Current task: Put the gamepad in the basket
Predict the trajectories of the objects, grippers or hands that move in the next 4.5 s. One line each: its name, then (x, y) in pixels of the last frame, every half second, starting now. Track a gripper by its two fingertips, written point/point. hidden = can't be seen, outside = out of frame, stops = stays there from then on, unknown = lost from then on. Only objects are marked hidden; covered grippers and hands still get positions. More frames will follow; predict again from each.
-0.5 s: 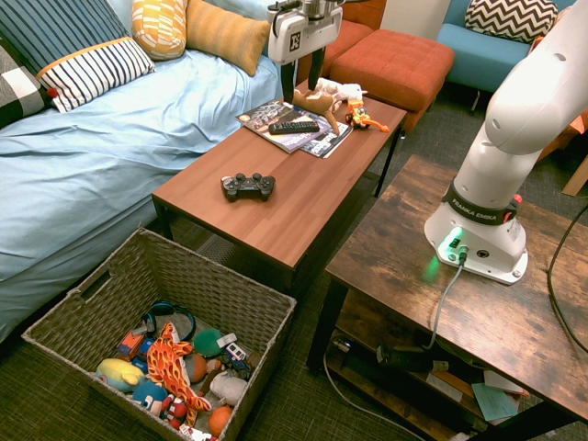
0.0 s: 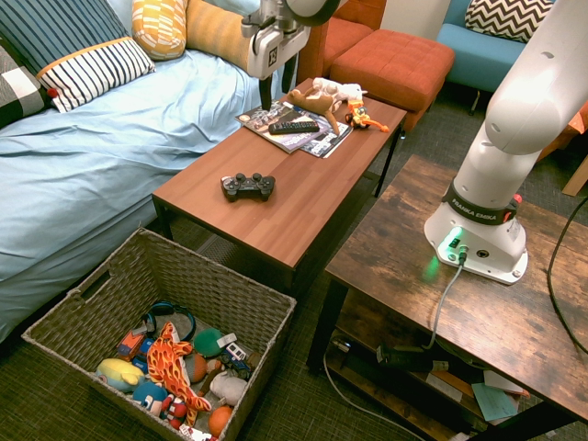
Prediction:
black gamepad: (248, 187) (248, 187) (248, 187) (248, 187) (248, 187) (249, 185) (229, 169) (194, 223) (186, 273) (192, 288)
gripper: (288, 88)/(270, 104) (254, 124)/(244, 144) (248, 161)/(241, 182) (249, 171)/(243, 191) (249, 174)/(243, 194) (249, 179)/(244, 193) (233, 162)/(228, 175) (186, 215)/(179, 233) (183, 272)/(177, 291) (186, 282)/(181, 301)

